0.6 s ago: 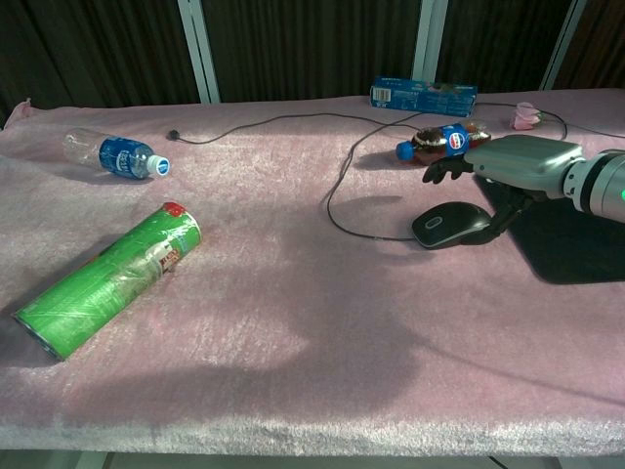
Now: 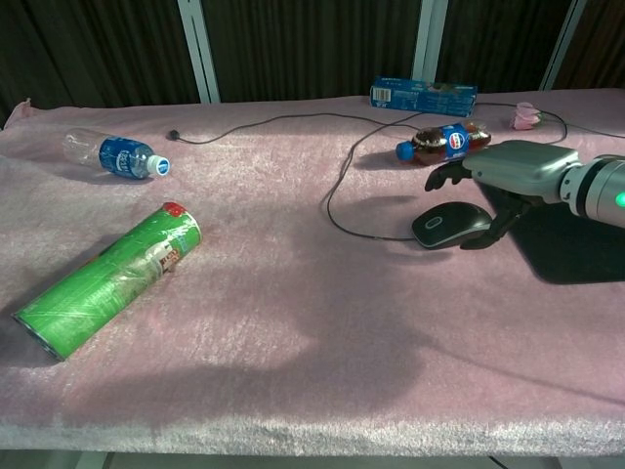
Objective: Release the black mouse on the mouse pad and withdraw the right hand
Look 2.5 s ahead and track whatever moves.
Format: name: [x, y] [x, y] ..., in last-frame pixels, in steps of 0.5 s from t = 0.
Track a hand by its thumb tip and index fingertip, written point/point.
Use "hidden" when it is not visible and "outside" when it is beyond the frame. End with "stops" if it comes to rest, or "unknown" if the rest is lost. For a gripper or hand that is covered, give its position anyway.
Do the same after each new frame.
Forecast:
black wired mouse: [451, 225] [458, 228] [530, 186] [608, 178] [618, 198] [614, 208]
right robot hand: [462, 246]/[427, 190] [467, 251]/[453, 210] [539, 212]/[528, 170] outside outside outside

